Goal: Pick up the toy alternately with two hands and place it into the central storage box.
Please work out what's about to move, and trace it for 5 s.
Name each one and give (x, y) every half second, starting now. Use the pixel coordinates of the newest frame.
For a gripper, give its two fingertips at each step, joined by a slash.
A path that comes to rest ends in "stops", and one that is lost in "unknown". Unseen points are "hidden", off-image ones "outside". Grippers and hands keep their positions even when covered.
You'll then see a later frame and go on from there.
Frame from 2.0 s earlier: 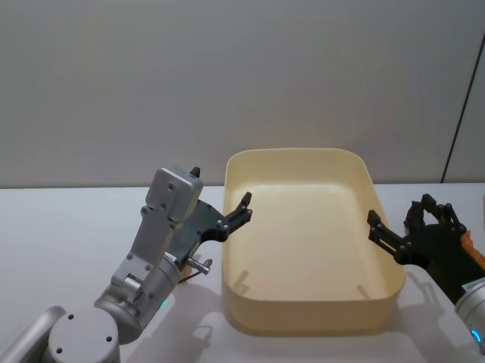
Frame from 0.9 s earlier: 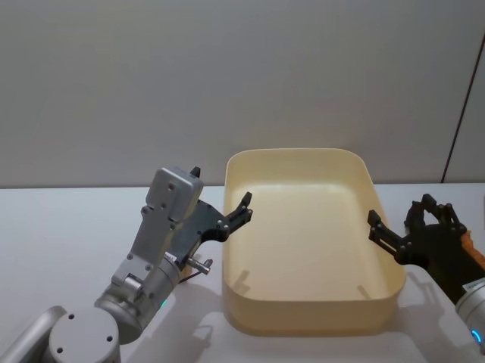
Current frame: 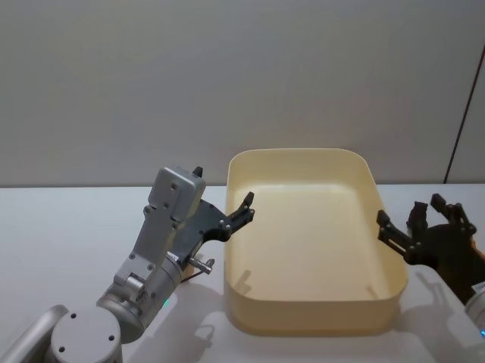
orange toy tiger: (472, 261) (472, 261) (472, 261) (472, 261) (471, 259) (469, 254) (467, 242) (441, 223) (387, 206) (347, 252) (349, 254)
robot's right gripper: (379, 220)/(430, 203) (425, 224)/(477, 207) (459, 249)/outside (467, 255)/outside (451, 264)/outside (453, 266)/(474, 261) (456, 259)/(469, 255) (443, 230)/(456, 225) (392, 187)/(405, 181) (338, 169)/(367, 154) (362, 167)/(406, 148)

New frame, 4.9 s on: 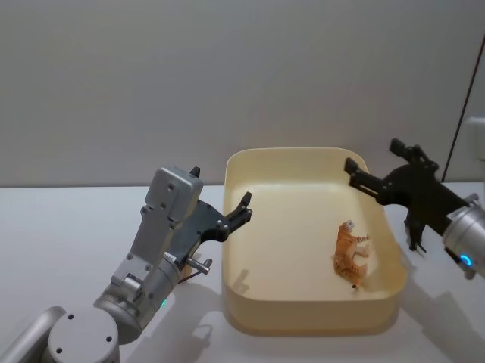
black toy panther: (415, 225) (415, 225) (415, 225) (415, 225) (415, 225) (415, 225) (414, 224) (425, 211) (430, 191) (415, 186) (386, 214)
robot's right gripper: (351, 168)/(394, 148) (417, 171)/(465, 156) (454, 199)/outside (434, 213)/(480, 201) (415, 223)/(459, 211) (399, 225)/(439, 214) (401, 223)/(423, 217) (418, 218)/(432, 215) (432, 190)/(448, 187) (403, 173)/(417, 170) (348, 165)/(372, 158)

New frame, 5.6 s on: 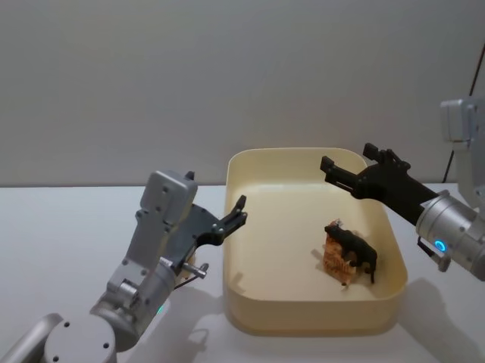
yellow toy animal: (183, 246) (183, 246) (183, 246) (183, 246) (183, 246) (184, 245) (185, 244) (185, 241) (185, 235) (191, 209) (209, 202)
robot's left gripper: (185, 177)/(235, 198) (146, 205)/(198, 220) (145, 234)/(194, 248) (157, 244)/(201, 261) (148, 244)/(189, 260) (152, 239)/(191, 255) (163, 236)/(199, 252) (175, 238)/(194, 247) (179, 237)/(192, 243) (182, 205)/(196, 213) (199, 180)/(212, 189)

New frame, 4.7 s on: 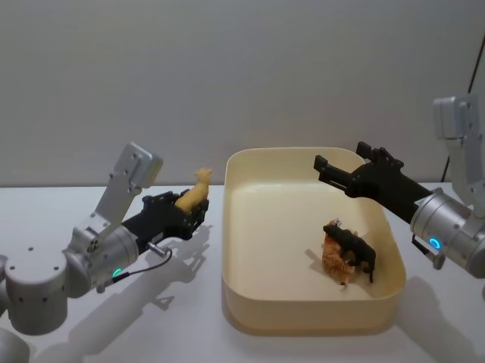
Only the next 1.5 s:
yellow toy animal: (194, 197) (220, 205) (245, 213) (266, 220)
robot's left gripper: (187, 194)/(201, 202) (211, 172)/(223, 181) (238, 162)/(249, 173) (245, 156)/(265, 176)

